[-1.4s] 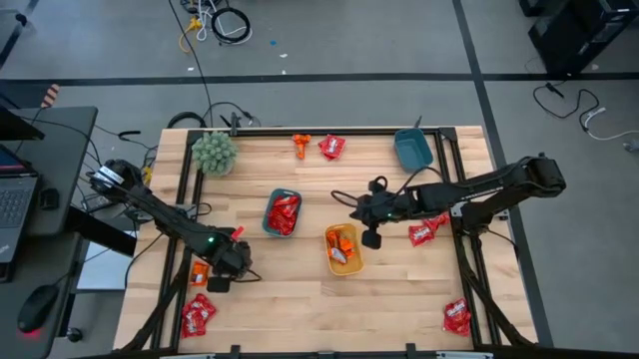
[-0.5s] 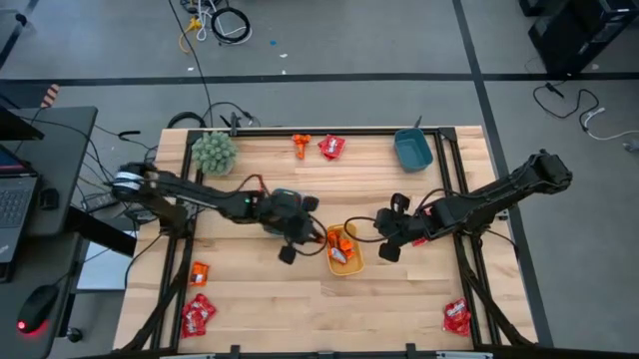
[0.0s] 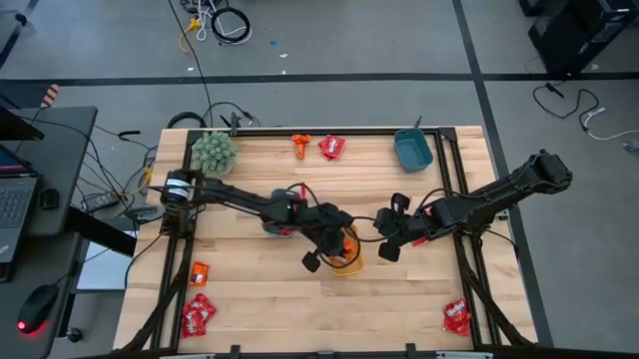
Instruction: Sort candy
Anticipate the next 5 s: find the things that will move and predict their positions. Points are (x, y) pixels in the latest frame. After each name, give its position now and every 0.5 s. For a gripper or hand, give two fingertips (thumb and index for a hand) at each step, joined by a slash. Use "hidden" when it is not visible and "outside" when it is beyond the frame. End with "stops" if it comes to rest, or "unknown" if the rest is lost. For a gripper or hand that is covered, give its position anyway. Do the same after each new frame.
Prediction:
orange candy packet: (200, 273) (200, 273) (200, 273) (200, 273) (200, 273) (200, 273) (200, 273) (200, 273) (200, 273) hidden (263, 251)
robot's left gripper: (347, 254)/(347, 255) (351, 251)/(345, 259) (331, 248)/(331, 249) (313, 243)/(313, 243) (262, 250)/(262, 250) (226, 267)/(226, 268) (207, 265)/(210, 267) (198, 268)/(209, 277) (200, 275)/(210, 284) (225, 273)/(225, 274) (260, 256)/(260, 256)
robot's right gripper: (375, 227)/(375, 227) (375, 227)/(375, 227) (368, 224)/(368, 224) (349, 218)/(349, 218) (347, 206)/(347, 206) (347, 204)/(347, 204) (347, 205)/(347, 202) (347, 206)/(347, 202) (347, 206)/(347, 202) stops

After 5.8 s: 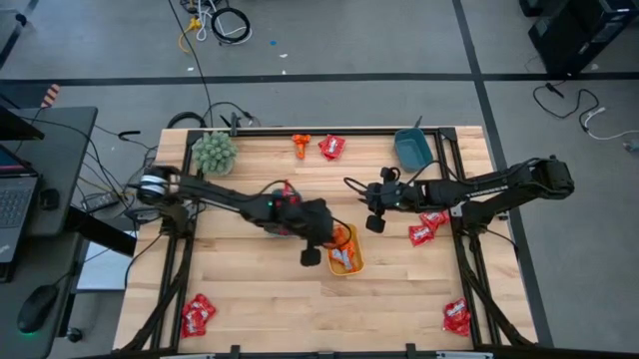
small orange candy: (301, 150) (301, 150) (301, 150) (301, 150) (301, 150) hidden hidden hidden hidden (312, 164) (330, 215)
robot's left gripper: (335, 240)/(335, 240) (339, 237)/(338, 241) (327, 212)/(327, 214) (309, 193)/(309, 193) (296, 163)/(296, 163) (297, 155)/(299, 156) (297, 145)/(305, 151) (296, 148)/(305, 155) (296, 150)/(299, 154) (309, 164)/(309, 164) (333, 225)/(333, 226)
robot's right gripper: (359, 200)/(360, 196) (360, 200)/(361, 197) (360, 199)/(361, 195) (358, 194)/(358, 193) (358, 188)/(358, 188) (358, 188)/(358, 188) (358, 188)/(358, 188) (358, 188)/(358, 187) (358, 188)/(358, 187) (361, 184)/(361, 184) (362, 183)/(362, 183)

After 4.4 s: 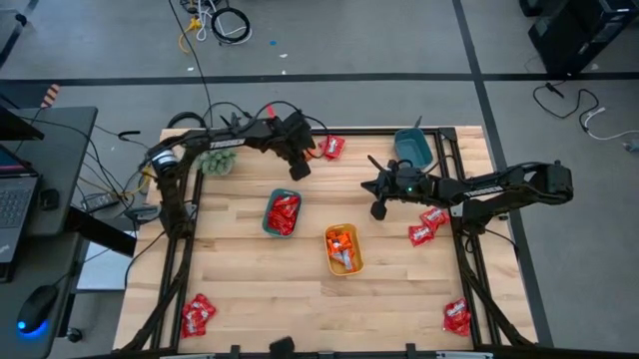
small orange candy: (309, 154) (327, 205) (341, 247) (341, 253) stops
robot's left gripper: (304, 158)/(304, 159) (328, 213)/(328, 214) (338, 251)/(337, 252) (340, 249)/(337, 256) (341, 236)/(337, 247) (328, 188)/(328, 188) (299, 148)/(299, 151) (299, 134)/(303, 143) (298, 132)/(301, 141) (302, 134)/(302, 134) (323, 161)/(323, 161)

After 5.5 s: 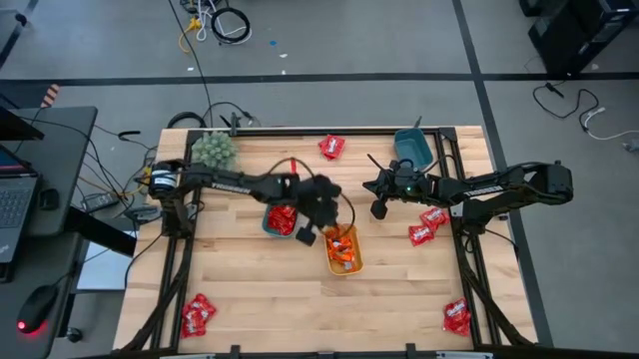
small orange candy: (332, 231) (336, 239) (338, 243) stops
robot's left gripper: (337, 223)/(337, 223) (335, 232)/(335, 232) (337, 231)/(334, 238) (341, 226)/(339, 232) (324, 214)/(323, 216) (306, 202)/(306, 204) (300, 199)/(300, 201) stops
robot's right gripper: (363, 185)/(363, 185) (362, 184)/(362, 184) (362, 185)/(363, 183) (361, 187)/(364, 181) (352, 184)/(355, 178) (336, 157)/(342, 149) (334, 152)/(340, 144) (338, 146)/(338, 146) (341, 154)/(342, 149) (339, 156)/(340, 149) (341, 150)/(341, 150)

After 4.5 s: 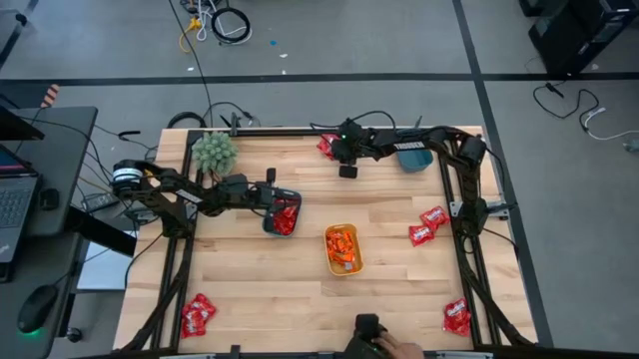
red candy packet: (332, 145) (332, 145) (332, 145) (332, 145) (330, 145) (330, 145) (339, 148) (347, 152) (347, 151) (354, 148) hidden
hand on the right: (373, 340)/(381, 332) outside outside (376, 345)/(384, 337) (370, 337)/(378, 329) (375, 343)/(380, 336) (388, 349)/(392, 342) (401, 354)/(404, 347) (398, 341)/(402, 333) outside outside
robot's right gripper: (339, 156)/(340, 149) (341, 150)/(341, 150) (352, 138)/(352, 138) (339, 156)/(341, 148) (338, 153)/(339, 146) (338, 147)/(338, 147) (373, 132)/(373, 132) (351, 155)/(355, 149) (346, 158)/(357, 145) (353, 155)/(356, 151) (395, 136)/(396, 136)

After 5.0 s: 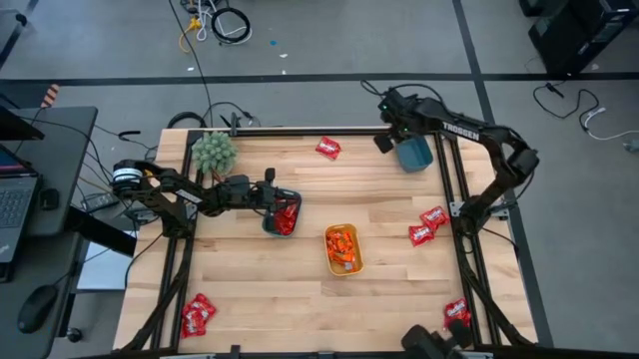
red candy packet: (327, 148) (327, 148) (327, 148) (327, 148) (327, 148) (327, 148) (327, 146) (344, 138) (386, 144) hidden hidden
teal plastic container: (413, 150) (413, 150) (413, 150) (413, 150) (413, 150) (413, 150) (413, 150) (413, 150) (413, 150) (410, 152) (393, 161)
robot's right gripper: (395, 136)/(396, 136) (408, 147)/(411, 146) (404, 146)/(412, 142) (378, 138)/(388, 132) (345, 143)/(348, 138) (329, 148)/(338, 137) (331, 154)/(339, 144) (342, 146)/(343, 146) (404, 135)/(405, 135) (413, 160)/(413, 160) (382, 169)/(382, 169)

